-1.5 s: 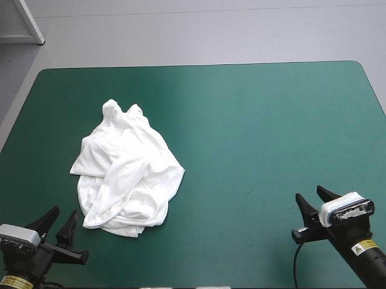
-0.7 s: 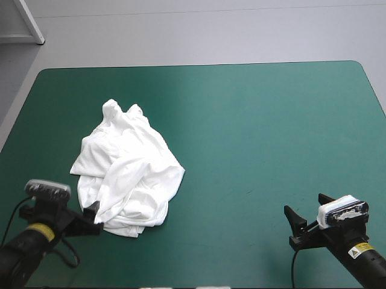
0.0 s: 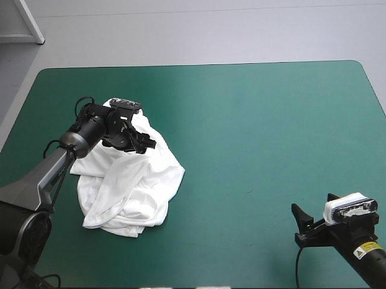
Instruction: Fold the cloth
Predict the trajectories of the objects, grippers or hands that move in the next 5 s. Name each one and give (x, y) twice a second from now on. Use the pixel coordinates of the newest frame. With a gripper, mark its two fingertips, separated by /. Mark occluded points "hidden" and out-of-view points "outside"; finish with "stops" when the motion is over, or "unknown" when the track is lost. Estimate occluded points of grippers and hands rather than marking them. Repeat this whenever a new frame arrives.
white T-shirt: (126, 173) (157, 181) (188, 188) (213, 196) stops
left gripper: (122, 148)/(141, 152) (162, 160)/(175, 164) (203, 173)/(208, 176) (234, 179)/(241, 185) (206, 166)/(225, 178) (146, 172)/(166, 183) (141, 192)/(159, 200) (141, 208)/(153, 213) (145, 211)/(149, 213) (145, 212)/(148, 213) (138, 215)/(141, 216)
right gripper: (293, 204)/(329, 194) (302, 198)/(342, 188) (312, 192)/(355, 182) (318, 190)/(362, 182) (314, 187)/(354, 181) (305, 175)/(336, 171) (303, 175)/(334, 172) (301, 173)/(331, 170) (291, 158)/(316, 157) (280, 150)/(300, 149) (279, 151)/(289, 151)

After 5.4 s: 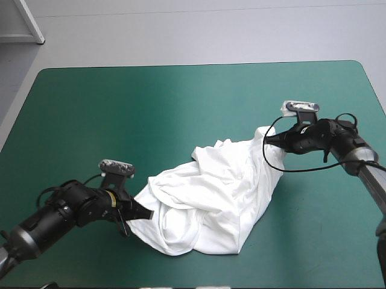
white T-shirt: (211, 195) (200, 152) (193, 109) (207, 142) (206, 157) (201, 158) stops
left gripper: (128, 208)/(131, 209) (74, 143)/(77, 144) outside (78, 97)/(83, 99) (103, 94)/(107, 96) (127, 104)/(131, 105) (121, 111)/(134, 113) (113, 153)/(133, 155) (127, 199)/(147, 200) (147, 203)/(161, 205) (156, 199)/(159, 200)
right gripper: (280, 147)/(283, 147) (326, 115)/(330, 115) outside (366, 47)/(371, 46) (331, 62)/(335, 61) (285, 81)/(293, 81) (283, 92)/(301, 91) (294, 113)/(316, 112) (295, 127)/(318, 127) (293, 130)/(314, 129) (286, 136)/(307, 135)

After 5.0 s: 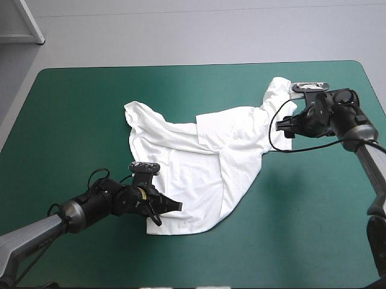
white T-shirt: (200, 157) (195, 154) (186, 150) (191, 141) (214, 147) (229, 155) (223, 156) (218, 157) stops
left gripper: (156, 199)/(159, 200) (144, 185)/(147, 186) (121, 168)/(125, 169) (63, 111)/(68, 113) outside outside outside (95, 85)/(115, 85) (118, 114)/(137, 117) (150, 155)/(168, 162) (180, 193)/(197, 205)
right gripper: (286, 136)/(307, 135) (277, 148)/(297, 148) (279, 143)/(287, 143) outside outside outside outside (289, 89)/(308, 89) (295, 96)/(314, 97) (304, 106)/(324, 108) (312, 115)/(332, 118)

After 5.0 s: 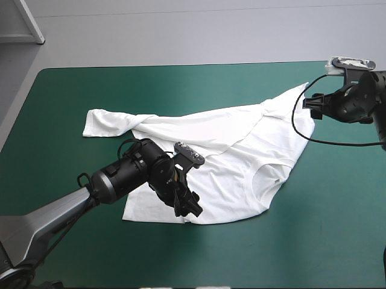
white T-shirt: (216, 157) (216, 157) (216, 157) (216, 157) (215, 157) (212, 153) (206, 140) (224, 133) (242, 126) (253, 122) (243, 127)
left gripper: (180, 193)/(197, 205) (184, 197)/(196, 206) (188, 202)/(195, 207) (192, 206)/(195, 208) (191, 207)/(194, 210) (186, 193)/(189, 196) (169, 144)/(173, 147) (152, 105)/(156, 107) (135, 65)/(139, 67) (127, 37)/(132, 40) (148, 48)/(152, 50)
right gripper: (312, 115)/(332, 118) (309, 119)/(330, 121) (307, 123)/(328, 125) (301, 130)/(323, 131) (289, 143)/(312, 146) (299, 136)/(305, 138) (313, 108)/(317, 109) (331, 73)/(335, 74) (349, 38)/(353, 40) (352, 18)/(357, 20) (309, 45)/(320, 47)

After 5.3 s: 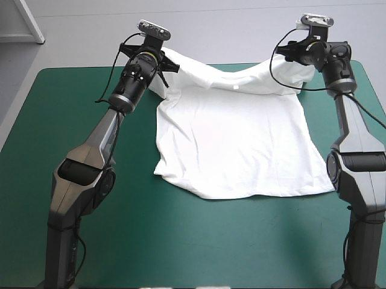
left gripper: (159, 54)/(163, 55) (140, 59)/(160, 63) (150, 97)/(170, 102) (154, 161)/(171, 167) (166, 172)/(171, 175) (164, 169)/(168, 171) (162, 165)/(165, 167) stops
right gripper: (287, 58)/(302, 61) (288, 63)/(310, 64) (308, 93)/(331, 93) (318, 159)/(343, 160) (317, 158)/(341, 158) (313, 168)/(338, 170) (313, 178)/(335, 181) (323, 182)/(330, 183) (319, 184)/(325, 185) (316, 185)/(329, 188) (313, 185)/(334, 191)

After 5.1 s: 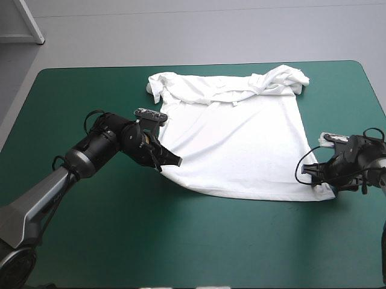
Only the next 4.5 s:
white T-shirt: (238, 134) (237, 133) (223, 109) (213, 94) (208, 103) (210, 96) (231, 59) (228, 55) (216, 86) (221, 120)
left gripper: (159, 165)/(162, 167) (157, 161)/(160, 163) (124, 88)/(128, 89) (71, 26)/(76, 28) (22, 3)/(27, 5) outside outside (131, 5)/(136, 7) (142, 58)/(145, 59) (133, 136)/(137, 138)
right gripper: (312, 185)/(335, 191) (316, 181)/(321, 182) (348, 104)/(353, 105) (367, 56)/(372, 57) outside outside outside (337, 14)/(341, 15) (320, 66)/(324, 68) (320, 147)/(324, 148)

